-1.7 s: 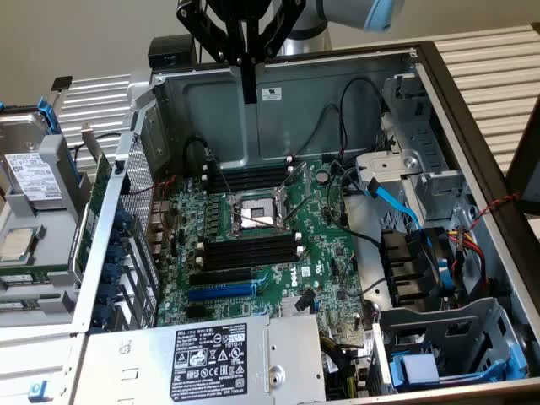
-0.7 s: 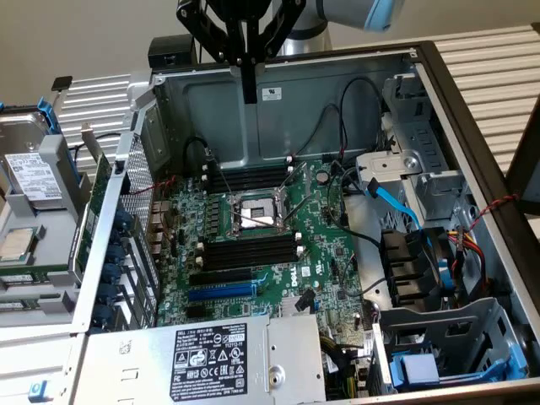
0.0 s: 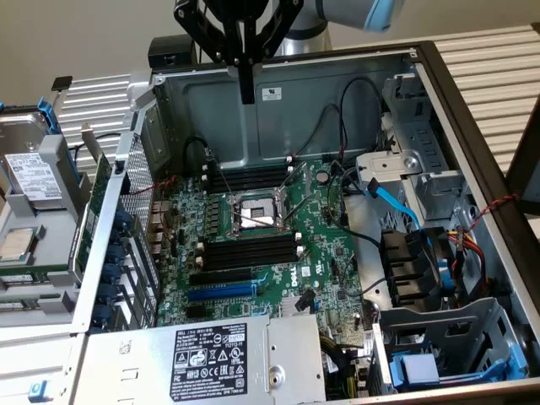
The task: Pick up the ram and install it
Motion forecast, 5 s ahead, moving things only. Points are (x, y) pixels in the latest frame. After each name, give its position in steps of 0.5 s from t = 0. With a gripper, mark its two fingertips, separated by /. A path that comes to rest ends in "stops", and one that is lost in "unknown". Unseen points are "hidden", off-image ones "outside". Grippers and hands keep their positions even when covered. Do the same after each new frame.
black robot gripper: (245, 104)/(251, 104) (234, 105)/(241, 105) (224, 107)/(230, 106) (212, 108)/(219, 108) (198, 110)/(205, 109) (180, 112)/(187, 111) (162, 114)/(169, 113) (141, 117)/(148, 116) (119, 119)/(126, 118) (99, 123)/(105, 121) (78, 125)/(85, 124)

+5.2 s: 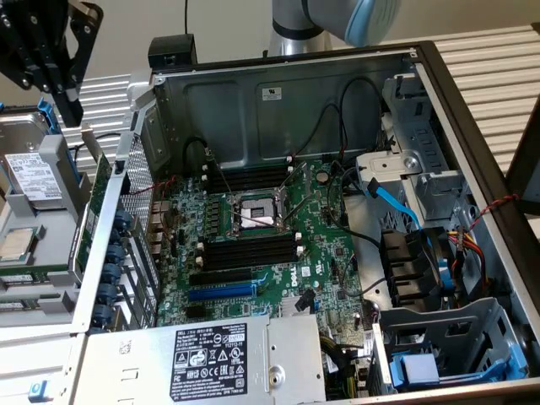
black robot gripper: (70, 127)/(77, 125) (53, 130)/(60, 128) (34, 133)/(40, 131) (13, 136)/(19, 134) outside outside outside outside outside outside outside

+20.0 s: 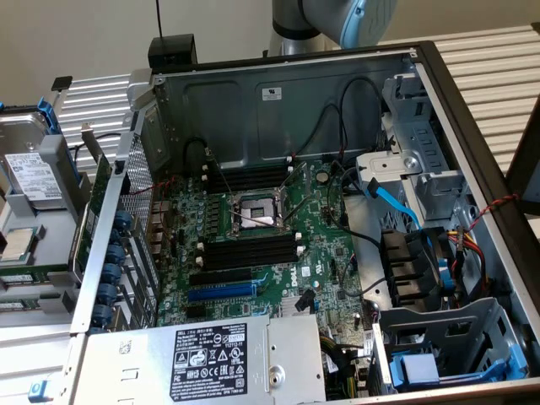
black robot gripper: (0, 263)/(4, 247) (1, 268)/(8, 252) (4, 273)/(12, 256) (8, 278)/(18, 259) (12, 284)/(21, 264) (16, 290)/(25, 269) (20, 296)/(28, 275) (24, 302)/(32, 280) (26, 305)/(33, 284) (28, 306)/(34, 289) (30, 306)/(35, 293)

